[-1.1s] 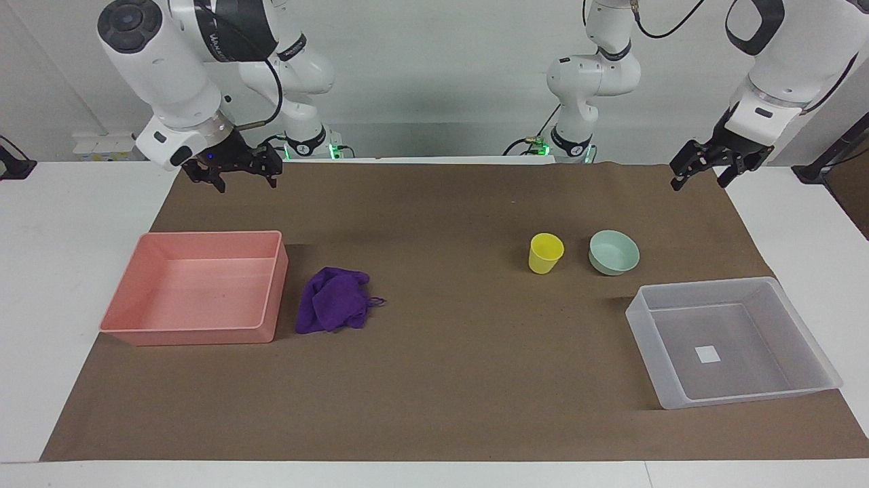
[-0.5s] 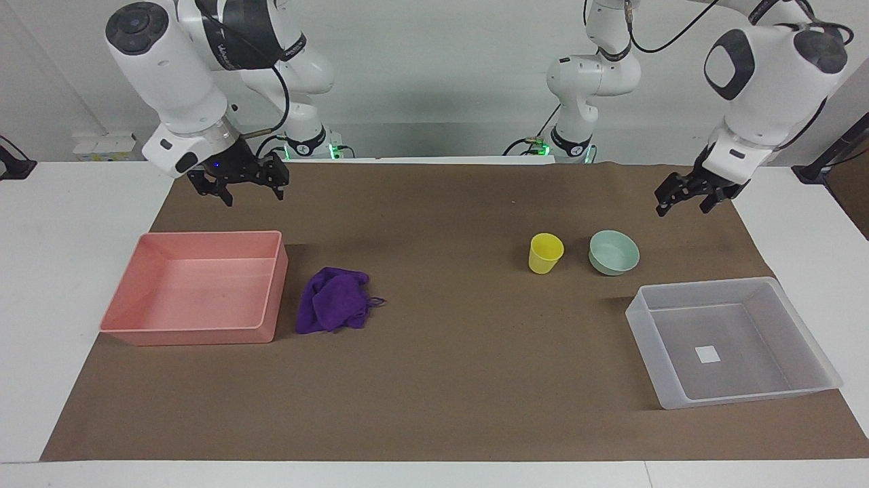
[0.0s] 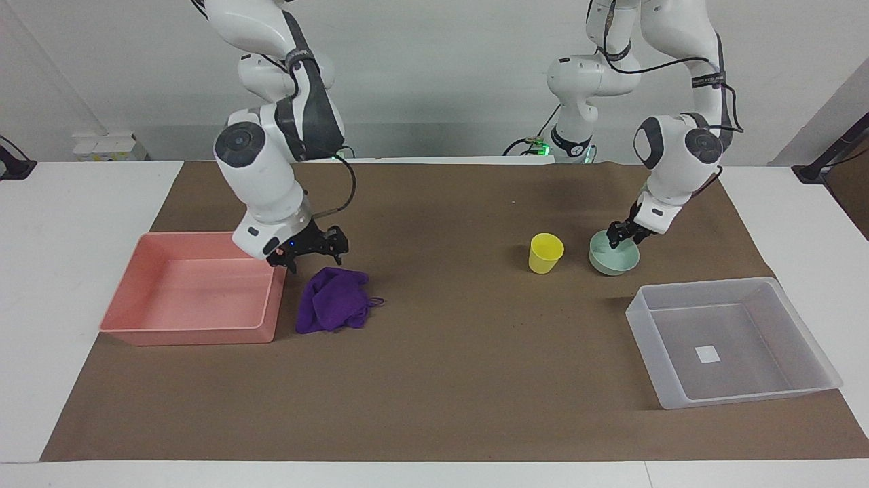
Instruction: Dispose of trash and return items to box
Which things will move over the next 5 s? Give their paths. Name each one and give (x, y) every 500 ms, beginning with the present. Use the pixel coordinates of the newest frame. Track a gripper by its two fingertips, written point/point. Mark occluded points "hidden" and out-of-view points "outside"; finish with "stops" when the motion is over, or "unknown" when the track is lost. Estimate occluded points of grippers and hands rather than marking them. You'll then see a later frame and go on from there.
purple cloth: (335, 300) (334, 302) (331, 301) (322, 287) (284, 257) (228, 252) (210, 265) (227, 277) (235, 283) stops
pale green bowl: (614, 252) (616, 248) (697, 270) (703, 344) (697, 350) stops
yellow cup: (546, 252) (546, 252) (546, 252) (546, 252) (546, 252) (546, 252) (546, 252) (553, 251) (626, 256) (711, 299) (714, 346)
robot's left gripper: (613, 247)/(636, 242) (634, 247)/(635, 247) (714, 267)/(715, 267) (719, 333)/(720, 333) (706, 310)/(732, 298) (566, 233)/(603, 225) (552, 247)/(583, 241) (561, 255)/(564, 254) (632, 227)/(632, 227) (754, 302)/(755, 302) (728, 341)/(735, 338)
robot's right gripper: (297, 270)/(338, 263) (320, 305)/(356, 298) (335, 303)/(341, 302) (318, 279)/(322, 279) (278, 242)/(283, 241) (199, 235)/(204, 234) (200, 262)/(204, 262) (203, 266)/(223, 264) (201, 248)/(246, 242) (230, 215)/(276, 210) (234, 195)/(280, 189)

